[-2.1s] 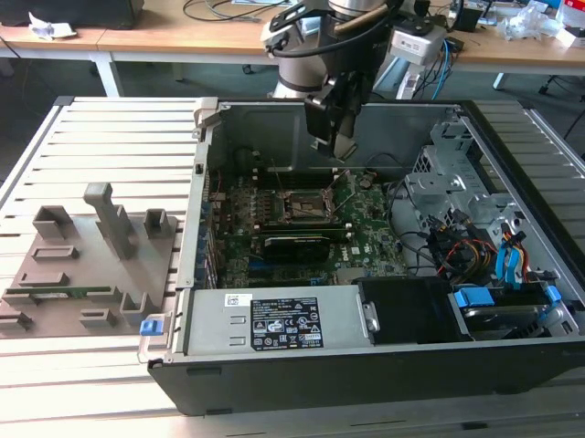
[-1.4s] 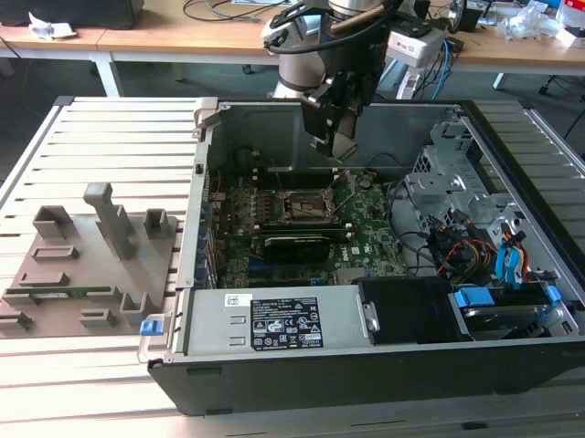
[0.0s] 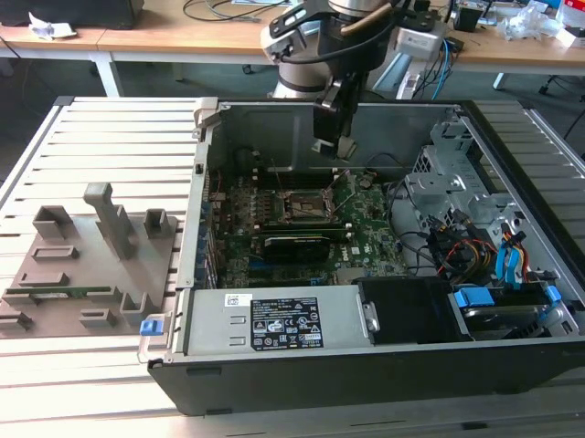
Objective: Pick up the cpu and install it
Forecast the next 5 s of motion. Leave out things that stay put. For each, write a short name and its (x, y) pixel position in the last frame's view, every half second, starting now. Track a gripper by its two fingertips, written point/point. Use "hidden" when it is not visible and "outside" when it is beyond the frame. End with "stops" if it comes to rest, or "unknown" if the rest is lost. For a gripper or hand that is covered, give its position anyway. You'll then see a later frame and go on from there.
gripper: (326, 168)/(338, 149) (328, 168)/(336, 148) (329, 169)/(335, 148) (331, 169)/(333, 148) (332, 170)/(332, 148) (334, 170)/(331, 149) (335, 170)/(330, 149) (336, 170)/(329, 149) (333, 171)/(326, 150) (328, 174)/(322, 152) (327, 179)/(321, 157)

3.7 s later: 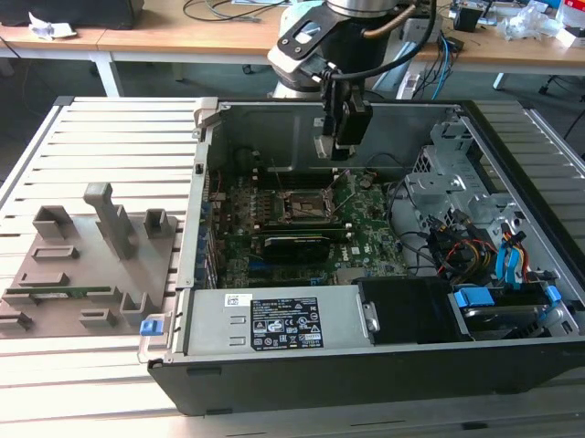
square silver CPU: (334, 148) (331, 151) (329, 154) (327, 157) (324, 160) (323, 163) (322, 165) (321, 168) (320, 170) stops
gripper: (335, 171)/(328, 149) (330, 172)/(324, 150) (327, 176)/(321, 154) (326, 180)/(320, 159) (326, 183)/(320, 162) (325, 186)/(319, 164) (324, 188)/(319, 167) (323, 191)/(317, 170) stops

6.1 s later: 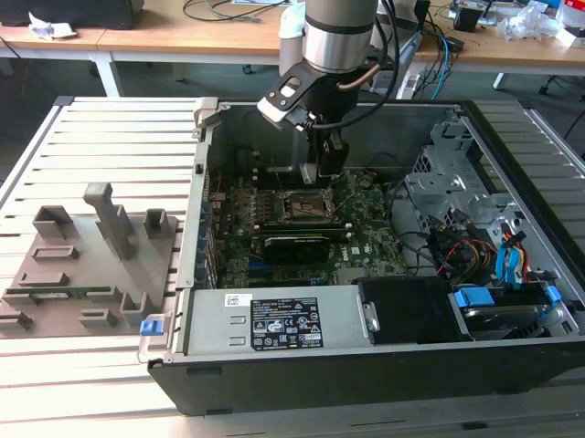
square silver CPU: (317, 173) (316, 176) (315, 179) (314, 182) (314, 185) (313, 188) (312, 191) (312, 194) (312, 197) stops
gripper: (319, 195)/(313, 174) (319, 197)/(313, 177) (318, 200)/(312, 180) (317, 205)/(311, 185) (316, 208)/(310, 188) (314, 210)/(310, 191) (314, 212)/(310, 192) (314, 214)/(309, 195) (313, 217)/(309, 198) (312, 220)/(308, 200) (307, 221)/(304, 202)

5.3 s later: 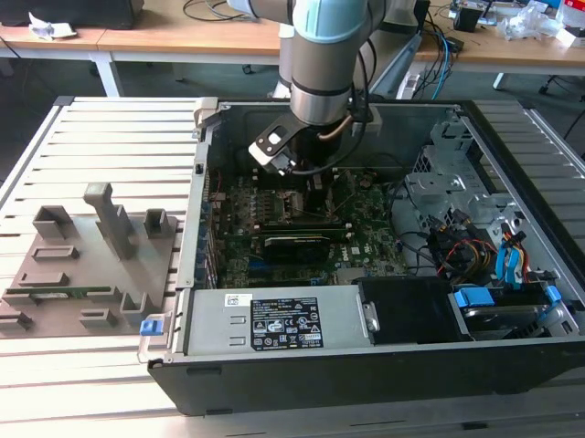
gripper: (307, 223)/(304, 203) (306, 224)/(303, 205) (306, 225)/(303, 206) (305, 225)/(302, 205) (306, 225)/(303, 205) (306, 225)/(303, 202) (306, 209)/(304, 193) (307, 182)/(307, 181) (308, 175)/(308, 175) (308, 175)/(308, 175) (320, 175)/(320, 175)

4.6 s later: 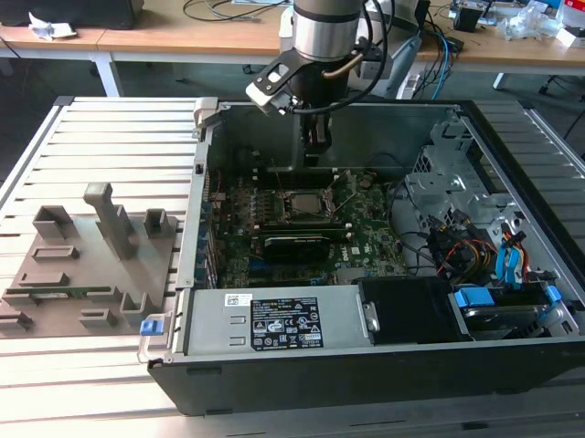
metal CPU socket retention bracket: (341, 191) (341, 191) (341, 191) (341, 191) (337, 192) (328, 195) (320, 199) (311, 202) stops
gripper: (308, 175)/(308, 175) (323, 175)/(323, 174) (353, 174)/(353, 174) (366, 180)/(366, 180) (364, 190)/(364, 190) (356, 193)/(356, 192) (338, 193)/(338, 193) (330, 193)/(330, 193) (322, 197)/(321, 196) (311, 203)/(311, 203) (303, 207)/(303, 207)

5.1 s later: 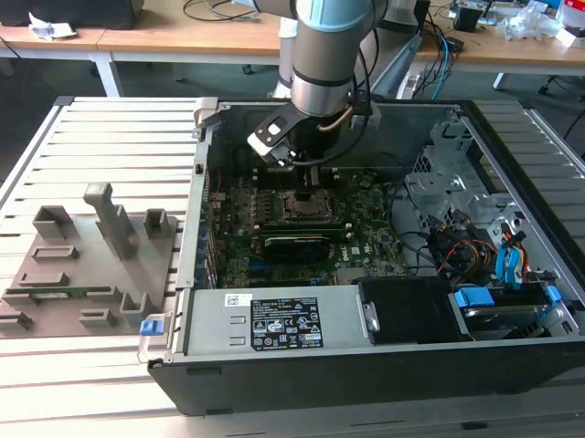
gripper: (302, 208)/(302, 208) (294, 213)/(294, 213) (296, 211)/(296, 211) (308, 207)/(308, 207) (311, 190)/(311, 190) stops

